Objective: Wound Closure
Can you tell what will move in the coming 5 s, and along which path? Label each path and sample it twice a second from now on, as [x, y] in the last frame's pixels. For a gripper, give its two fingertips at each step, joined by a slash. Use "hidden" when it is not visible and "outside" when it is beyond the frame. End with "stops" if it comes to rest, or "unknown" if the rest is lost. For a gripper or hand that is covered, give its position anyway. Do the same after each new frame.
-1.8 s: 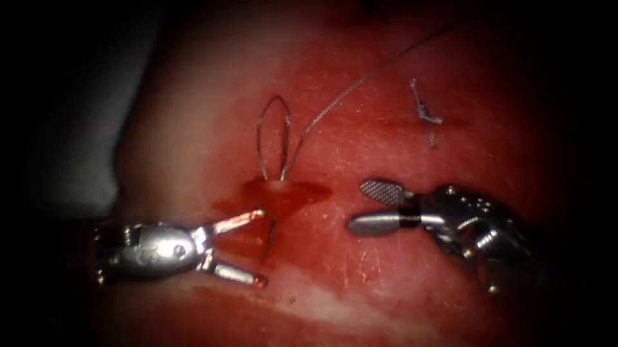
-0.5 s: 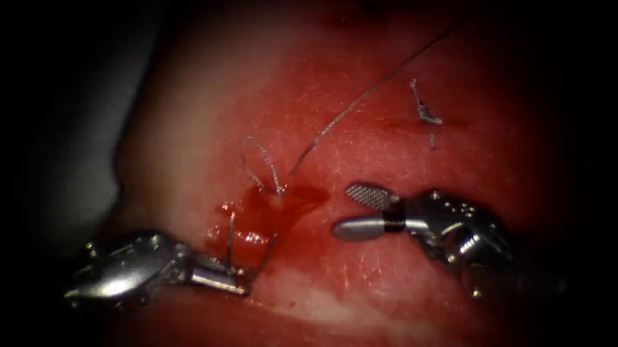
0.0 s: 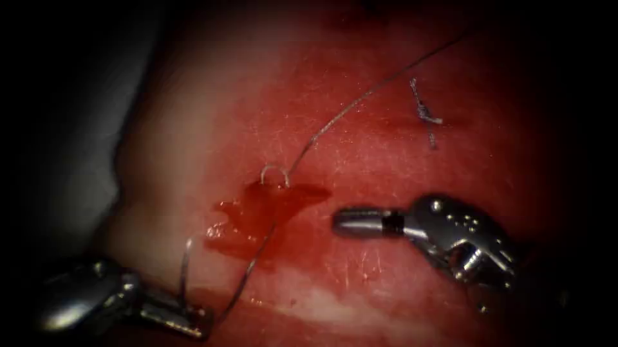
curved suture needle: [227, 281] [172, 246] [170, 256] [158, 269] [144, 272] [129, 212] [83, 174] [76, 176] [83, 182] stops
suture thread: [343, 111] [333, 118] [331, 120] [327, 124] [316, 137] [279, 159] [251, 152] [254, 142] stops
left gripper: [212, 316]/[207, 334] [156, 277]/[149, 305] [149, 291]/[141, 321] [137, 304]/[128, 335] [123, 305]/[115, 337] [114, 241]/[111, 271] [46, 211]/[44, 237] [42, 209]/[39, 235] [52, 213]/[49, 241] [53, 216]/[50, 244] [52, 218]/[48, 247]
right gripper: [334, 215]/[333, 225] [299, 202]/[291, 260] [270, 186]/[258, 246] [253, 205]/[249, 224] [255, 225]/[253, 234] [247, 240]/[239, 296] [282, 209]/[270, 273] [275, 184]/[261, 240] [268, 192]/[254, 249] [275, 207]/[266, 244] [284, 222]/[282, 232]

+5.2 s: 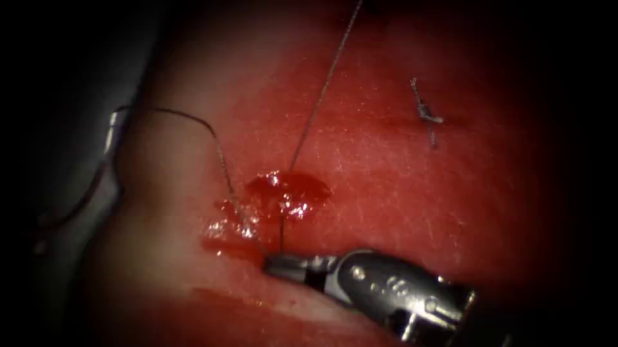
curved suture needle: [81, 186] [68, 181] [53, 169] [53, 164] [56, 169] [60, 173] [66, 177] [111, 246] [121, 264] [131, 282] [136, 289]
suture thread: [249, 164] [222, 198] [201, 183] [195, 173] [196, 176] [196, 178] [200, 178] [214, 198] [208, 190] [201, 182] [198, 178]
left gripper: [48, 220]/[44, 248] [34, 224]/[31, 249] [19, 212]/[17, 236] [19, 207]/[17, 231] [22, 210]/[19, 234] [24, 212]/[21, 236] [33, 213]/[29, 237] [106, 271]/[105, 295] [95, 257]/[95, 274] [84, 244]/[84, 254] [81, 228]/[84, 240]
right gripper: [267, 259]/[265, 269] [210, 313]/[208, 327] [237, 253]/[223, 327] [338, 115]/[314, 162] [309, 112]/[295, 140] [279, 109]/[275, 118] [273, 107]/[269, 117] [319, 87]/[292, 140] [316, 105]/[291, 159] [314, 123]/[290, 179] [312, 133]/[289, 190]

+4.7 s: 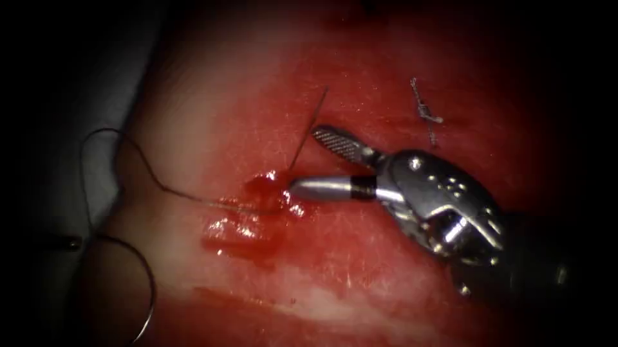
curved suture needle: [135, 289] [136, 289] [137, 289] [137, 289] [135, 286] [133, 284] [131, 282] [127, 284] [124, 285] [162, 272] [178, 260]
suture thread: [198, 178] [198, 177] [198, 176] [198, 175] [198, 174] [198, 173] [198, 172] [200, 174] [201, 175] [253, 164] [285, 178]
left gripper: [79, 238]/[80, 246] [83, 222]/[86, 236] [87, 206]/[92, 227] [90, 193]/[97, 218] [94, 193]/[98, 215] [97, 193]/[100, 212] [100, 195]/[102, 211] [100, 204]/[102, 219] [100, 212]/[102, 227] [176, 194]/[179, 208] [218, 169]/[220, 181]
right gripper: [313, 130]/[290, 187] [312, 135]/[288, 192] [311, 139]/[286, 197] [310, 143]/[285, 201] [309, 143]/[284, 201] [309, 143]/[283, 201] [307, 144]/[284, 198] [303, 148]/[289, 180] [298, 151]/[295, 163] [262, 149]/[260, 159] [221, 171]/[219, 181]

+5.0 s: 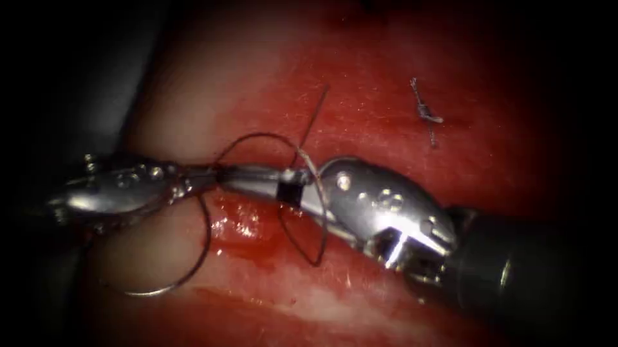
curved suture needle: [178, 260] [173, 270] [162, 269] [149, 199] [151, 167] [167, 170] [182, 172] [193, 191] [205, 216] [220, 213] [215, 190]
suture thread: [285, 178] [288, 178] [287, 178] [282, 169] [278, 167] [284, 170] [291, 172] [305, 167] [311, 160] stops
left gripper: [218, 169]/[220, 181] [230, 208]/[231, 220] [219, 224]/[222, 238] [201, 153]/[205, 170] [208, 123]/[212, 140] [227, 130]/[231, 146] [246, 136]/[249, 151] [256, 152]/[262, 164] [270, 173]/[278, 179] [282, 171]/[288, 182] [280, 151]/[287, 161]
right gripper: [221, 171]/[219, 181] [236, 134]/[220, 182] [249, 116]/[225, 183] [249, 133]/[225, 198] [245, 144]/[224, 208] [239, 154]/[225, 214] [232, 163]/[226, 220] [253, 149]/[248, 196] [285, 128]/[270, 163] [306, 123]/[276, 167] [317, 116]/[284, 151]

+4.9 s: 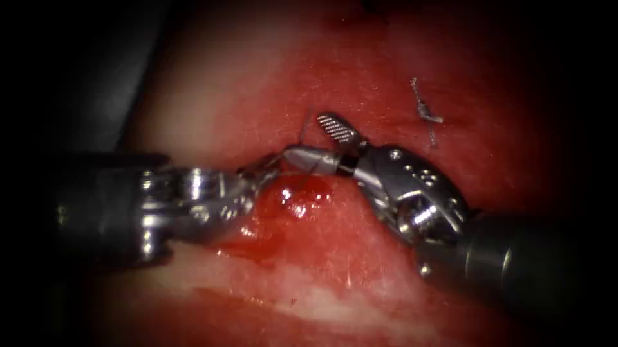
curved suture needle: [218, 193] [200, 181] [182, 168] hidden hidden hidden hidden hidden hidden hidden [159, 14]
suture thread: [311, 162] [302, 158] [293, 155] [290, 147] [287, 139] [285, 130] [283, 138] [281, 144] [279, 149] [275, 154] [277, 161]
left gripper: [284, 153]/[291, 163] [266, 144]/[271, 155] [248, 134]/[252, 148] outside outside outside outside outside outside outside [214, 5]/[218, 17]
right gripper: [320, 116]/[285, 153] [305, 117]/[283, 141] [290, 118]/[281, 128] [280, 151]/[274, 158] [273, 192]/[265, 199] [265, 232]/[256, 240] [258, 260]/[249, 269] [255, 273]/[245, 281] [253, 280]/[243, 288] [253, 285]/[243, 294] [281, 285]/[250, 326]

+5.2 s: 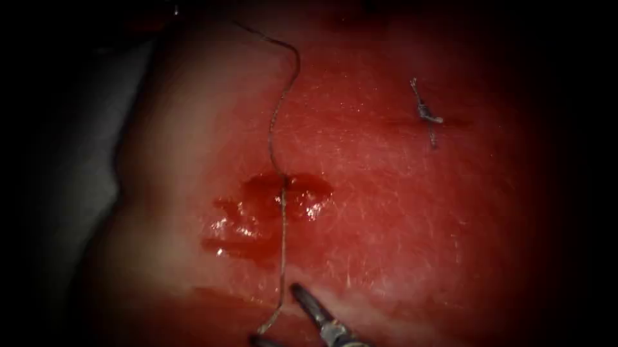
curved suture needle: [159, 14] [116, 130] [143, 195] [167, 200] [172, 180] [168, 176] [164, 173] [156, 168] [147, 162] [129, 188] [114, 235]
suture thread: [278, 164] [270, 188] [280, 211] [285, 217] [283, 218] [280, 220] [277, 223] [273, 222] [268, 220] [270, 223] [258, 228]
left gripper: [214, 5]/[218, 17] [180, 102]/[183, 120] [207, 164]/[211, 181] [232, 168]/[235, 184] [239, 151]/[241, 167] [236, 150]/[239, 166] [234, 150]/[237, 165] [230, 151]/[233, 166] [227, 153]/[230, 168] [209, 193]/[212, 208] [192, 243]/[195, 258]
right gripper: [293, 285]/[253, 338] [260, 257]/[255, 267] [257, 190]/[255, 199] [248, 202]/[248, 212] [245, 238]/[251, 249] [246, 253]/[259, 267] [248, 268]/[268, 285] [254, 277]/[272, 291] [264, 281]/[273, 289] [264, 278]/[272, 284] [267, 217]/[272, 226]

